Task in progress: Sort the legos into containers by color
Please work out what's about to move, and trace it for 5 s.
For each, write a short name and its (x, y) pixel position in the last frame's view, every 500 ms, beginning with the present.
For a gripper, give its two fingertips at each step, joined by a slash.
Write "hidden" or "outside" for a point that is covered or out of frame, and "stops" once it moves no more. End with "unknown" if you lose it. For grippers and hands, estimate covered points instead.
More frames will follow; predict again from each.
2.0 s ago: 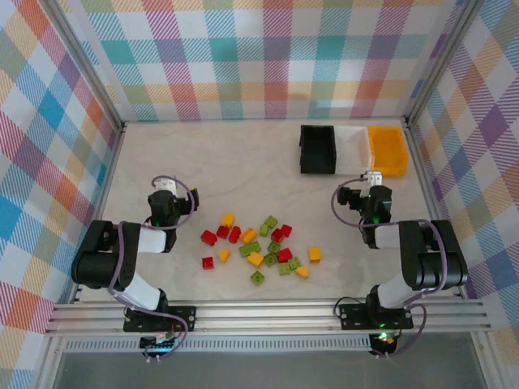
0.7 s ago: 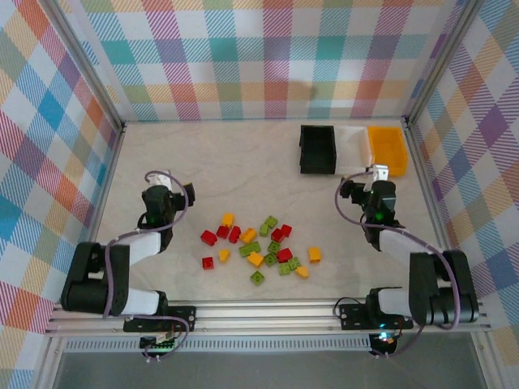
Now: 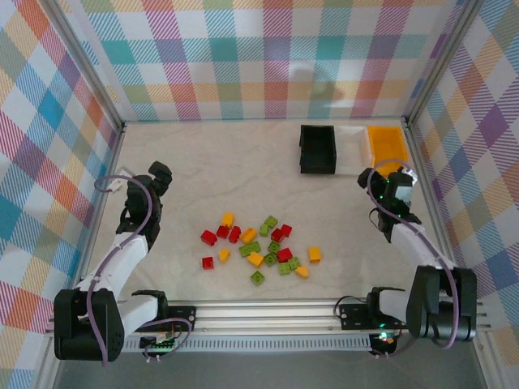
black bin: (318, 149) (318, 149) (318, 149) (286, 156) (242, 175) (238, 177) (234, 179) stops
white bin: (353, 150) (353, 150) (353, 150) (321, 156) (277, 173) (274, 177) (270, 178) stops
orange bin: (388, 151) (388, 151) (388, 151) (356, 155) (314, 169) (312, 176) (307, 177) stops
robot's left gripper: (140, 189)/(156, 167) (169, 178)/(183, 163) (180, 192)/(196, 178) (178, 194)/(193, 179) (165, 196)/(182, 180) (163, 199)/(180, 183) (162, 199)/(179, 183) (163, 200)/(181, 184) (189, 205)/(210, 191) (197, 218)/(218, 206) (196, 220)/(217, 208)
robot's right gripper: (367, 173)/(388, 191) (331, 151)/(350, 159) (329, 157)/(340, 160) (300, 166)/(305, 166) (259, 183)/(264, 183) (253, 188)/(258, 188) (247, 190)/(254, 190) (243, 187)/(262, 186) (275, 209)/(296, 207) (298, 246)/(317, 243) (272, 235)/(289, 229)

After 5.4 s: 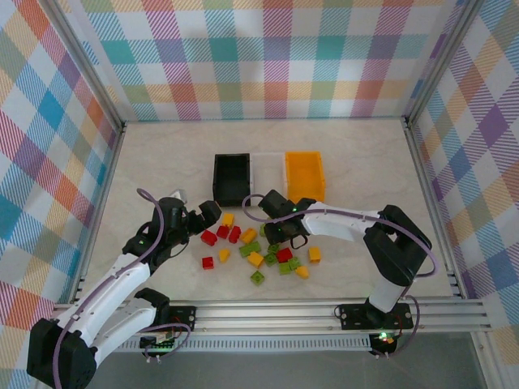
robot's left gripper: (195, 221)/(217, 208) (195, 222)/(216, 209) (195, 223)/(216, 210) (195, 223)/(216, 209) (194, 223)/(216, 210) (202, 224)/(222, 217) (197, 238)/(217, 234) (200, 237)/(214, 235) (206, 233)/(219, 232) (256, 186)/(269, 186) (292, 162)/(307, 162)
robot's right gripper: (272, 236)/(285, 230) (272, 238)/(287, 232) (275, 232)/(285, 228) (296, 183)/(307, 183) (293, 175)/(310, 175) (292, 181)/(310, 181) (296, 196)/(313, 195) (296, 193)/(314, 193) (304, 194)/(322, 195) (317, 206)/(335, 208) (319, 210)/(337, 213)

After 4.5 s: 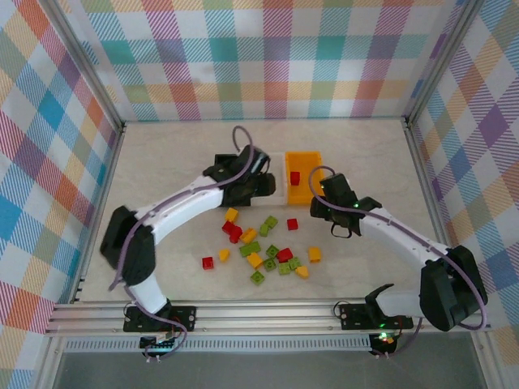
yellow lego brick: (224, 255) (224, 255) (224, 255) (224, 255) hidden hidden hidden hidden hidden hidden (267, 186)
robot's left gripper: (257, 186)/(270, 185) (292, 162)/(307, 162) (275, 175)/(297, 175) (223, 223)/(247, 222) (209, 253)/(228, 252) (216, 253)/(231, 252) (216, 254)/(229, 254) (220, 252)/(228, 252) (250, 205)/(258, 205) (262, 180)/(271, 180) (255, 180)/(277, 179)
robot's right gripper: (317, 206)/(335, 209) (319, 210)/(337, 213) (318, 209)/(337, 212) (309, 217)/(326, 218) (308, 216)/(325, 218) (309, 216)/(326, 218) (309, 216)/(326, 218) (309, 216)/(327, 217) (309, 215)/(327, 217) (310, 216)/(328, 218) (310, 219)/(328, 221)

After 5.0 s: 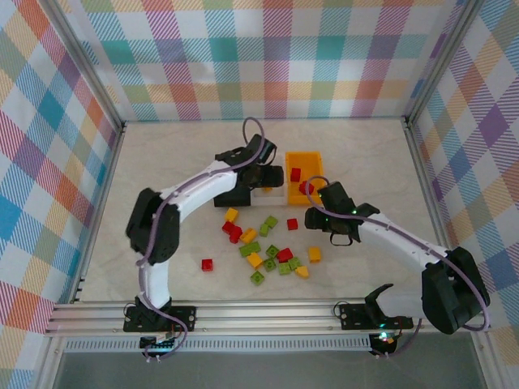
yellow lego brick: (315, 254) (315, 254) hidden hidden hidden hidden hidden (262, 171) stops
robot's left gripper: (256, 180)/(277, 179) (228, 215)/(255, 212) (211, 225)/(238, 220) (201, 233)/(228, 226) (196, 240)/(223, 232) (202, 240)/(228, 234) (241, 266)/(263, 277) (252, 272)/(265, 280) (252, 262)/(261, 267) (229, 178)/(238, 176) (225, 175)/(242, 173)
robot's right gripper: (310, 219)/(328, 221) (307, 251)/(324, 251) (309, 254)/(318, 254) (274, 195)/(282, 194) (259, 173)/(271, 172) (262, 172)/(278, 170) (286, 199)/(303, 198) (293, 195)/(311, 195) (296, 193)/(314, 193) (297, 197)/(315, 198) (297, 199)/(316, 200)

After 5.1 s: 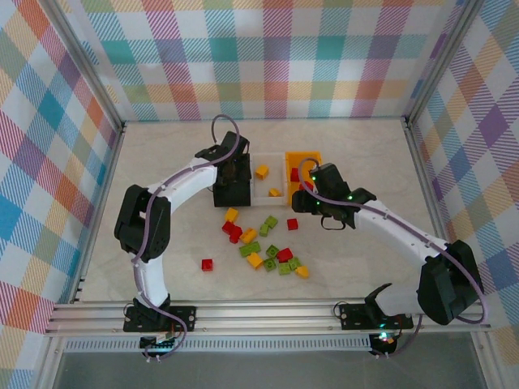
red lego brick: (292, 224) (292, 224) hidden hidden hidden hidden hidden (304, 170) stops
robot's left gripper: (224, 176)/(243, 173) (224, 177)/(252, 171) (202, 227)/(226, 219) (197, 232)/(221, 222) (196, 235)/(221, 225) (194, 236)/(219, 226) (206, 237)/(229, 234) (223, 237)/(239, 239) (225, 236)/(239, 239) (231, 238)/(238, 239) (252, 212)/(259, 213)
robot's right gripper: (297, 201)/(315, 202) (298, 219)/(316, 219) (285, 225)/(302, 223) (291, 222)/(299, 221) (302, 170)/(311, 171) (295, 167)/(312, 167) (290, 186)/(308, 185) (296, 200)/(314, 200) (297, 198)/(315, 198) (298, 197)/(315, 197) (308, 201)/(326, 202)

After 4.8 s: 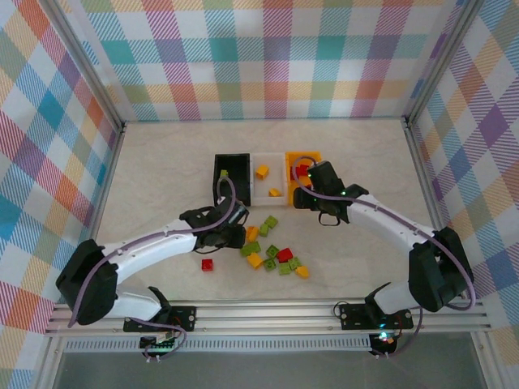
rounded yellow lego brick: (302, 271) (302, 271) (302, 271) (302, 271) hidden hidden hidden hidden hidden (262, 180) (263, 184)
robot's left gripper: (233, 236)/(240, 237) (280, 182)/(286, 182) (294, 171)/(307, 172) (270, 182)/(293, 183) (222, 216)/(250, 214) (212, 226)/(239, 223) (210, 227)/(237, 223) (207, 230)/(235, 226) (201, 236)/(228, 230) stops
robot's right gripper: (299, 197)/(317, 197) (312, 203)/(329, 205) (313, 204)/(331, 206) (308, 206)/(327, 207) (286, 242)/(303, 239) (298, 269)/(314, 265) (296, 272)/(307, 269) (297, 260)/(305, 257) (262, 183)/(269, 182) (259, 175)/(274, 173) (267, 218)/(285, 213)

